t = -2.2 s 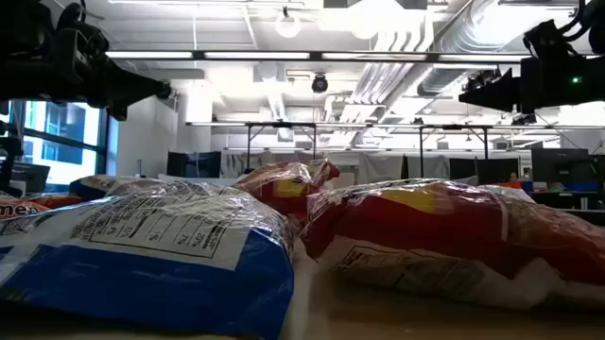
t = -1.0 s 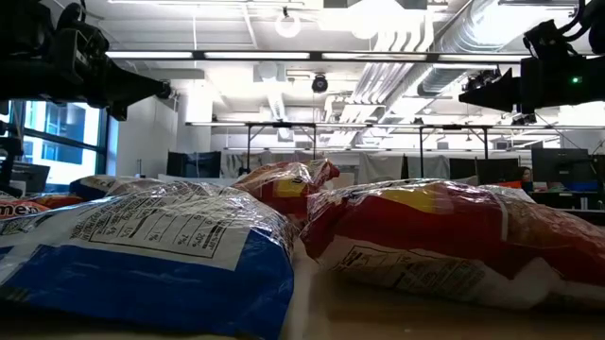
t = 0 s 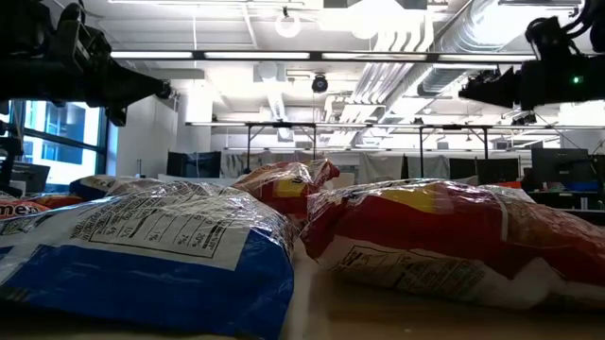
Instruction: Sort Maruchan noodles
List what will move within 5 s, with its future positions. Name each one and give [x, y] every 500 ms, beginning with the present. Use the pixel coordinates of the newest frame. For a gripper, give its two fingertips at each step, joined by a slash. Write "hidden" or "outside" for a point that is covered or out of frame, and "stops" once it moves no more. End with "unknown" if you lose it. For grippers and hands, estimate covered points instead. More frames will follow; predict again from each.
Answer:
red Maruchan noodle packet: [283, 188] [283, 188] [283, 188] [280, 188] [278, 189] [275, 190] [270, 184] [283, 149] [358, 104] [440, 122] [451, 160]
robot's left gripper: [164, 86]/[164, 86] [164, 86]/[164, 86] [164, 85]/[164, 85] [164, 85]/[164, 85] [165, 87]/[165, 87] [165, 90]/[165, 90] [165, 90]/[165, 90] [165, 90]/[165, 90] [165, 71]/[165, 71] [165, 78]/[165, 78] [165, 78]/[165, 78]
robot's right gripper: [459, 89]/[459, 89] [451, 74]/[451, 74] [413, 107]/[415, 121] [330, 126]/[344, 152] [300, 155]/[326, 184] [284, 180]/[312, 201] [295, 188]/[299, 191] [287, 133]/[287, 133] [387, 81]/[388, 81] [441, 107]/[441, 107] [444, 147]/[444, 147]

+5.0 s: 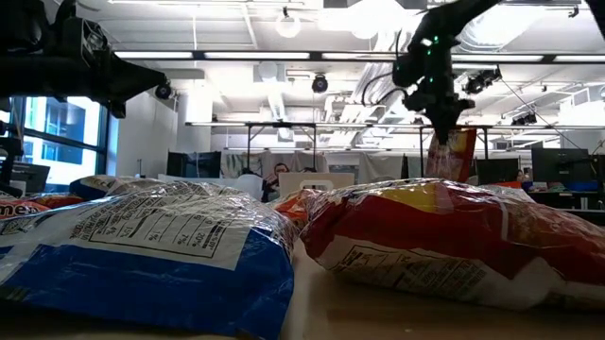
red Maruchan noodle packet: [451, 159] [456, 164] [459, 164] [455, 171] [457, 185] [458, 186] stops
robot's right gripper: [443, 146]/[444, 146] [445, 151]/[445, 151] [453, 149]/[454, 149] [451, 158]/[451, 158] [450, 165]/[453, 164] [444, 167]/[460, 163] [441, 167]/[459, 163] [442, 169]/[460, 167] [449, 183]/[469, 183] [448, 184]/[468, 184] [454, 184]/[459, 184]

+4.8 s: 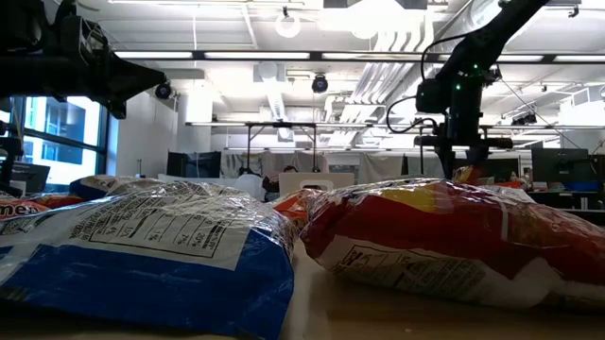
red Maruchan noodle packet: [461, 190] [459, 186] [456, 174] [456, 174] [455, 169] [451, 164] [450, 162] [453, 174] [453, 175] [463, 183] [465, 184]
robot's right gripper: [450, 184]/[464, 184] [454, 175]/[454, 175] [454, 165]/[454, 165] [452, 165]/[452, 165] [449, 156]/[449, 156] [443, 148]/[443, 148] [442, 149]/[442, 149] [450, 167]/[450, 167] [449, 165]/[449, 165] [461, 182]/[465, 178] [433, 162]/[440, 158]

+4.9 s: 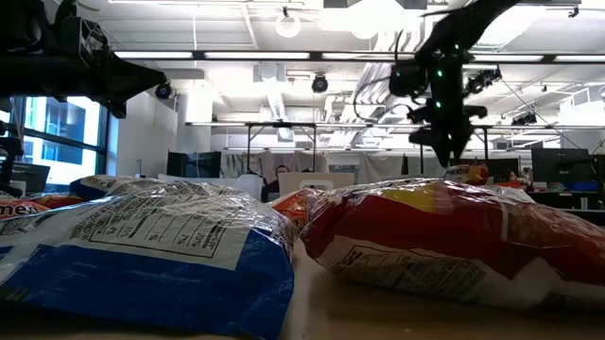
robot's left gripper: [165, 78]/[165, 78] [165, 78]/[165, 78] [165, 78]/[165, 78] [165, 78]/[165, 78] [165, 78]/[165, 78] [165, 78]/[165, 78] [165, 78]/[165, 78] [169, 90]/[169, 90] [172, 141]/[173, 137] [167, 175]/[173, 175] [146, 210]/[155, 221]
robot's right gripper: [441, 165]/[451, 159] [447, 187]/[448, 187] [457, 187]/[457, 187] [439, 193]/[439, 193] [453, 205]/[453, 205] [449, 202]/[449, 202] [432, 163]/[432, 163] [383, 116]/[383, 116] [383, 110]/[383, 110] stops

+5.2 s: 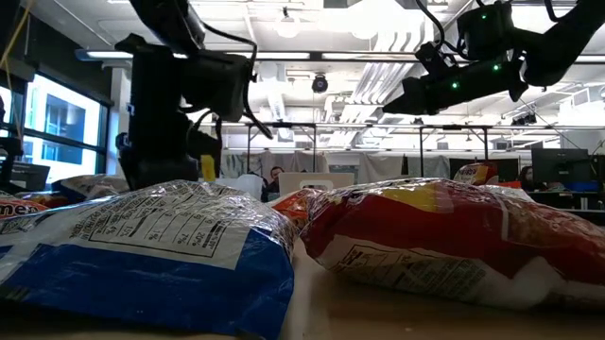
blue Maruchan noodle packet: [105, 193] [112, 183] [117, 196] [117, 196] [117, 196] [117, 196] [122, 193] [165, 167] hidden hidden hidden
robot's left gripper: [140, 211]/[146, 222] [147, 166]/[147, 166] [181, 119]/[182, 119] [160, 187]/[172, 194] [145, 196]/[151, 214] [147, 197]/[151, 213] [147, 195]/[147, 195] [192, 127]/[192, 127] [185, 148]/[185, 148] [225, 154]/[236, 151] [213, 179]/[225, 189]

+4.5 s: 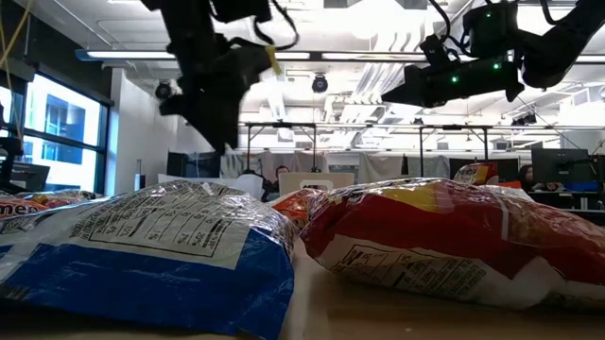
robot's left gripper: [225, 154]/[236, 151] [213, 179]/[225, 189] [195, 192]/[206, 208] [184, 194]/[197, 213] [165, 202]/[173, 217] [162, 203]/[162, 203] [196, 125]/[196, 125] [195, 107]/[195, 107] [194, 162]/[203, 165] [204, 175]/[216, 192] [200, 179]/[213, 196]

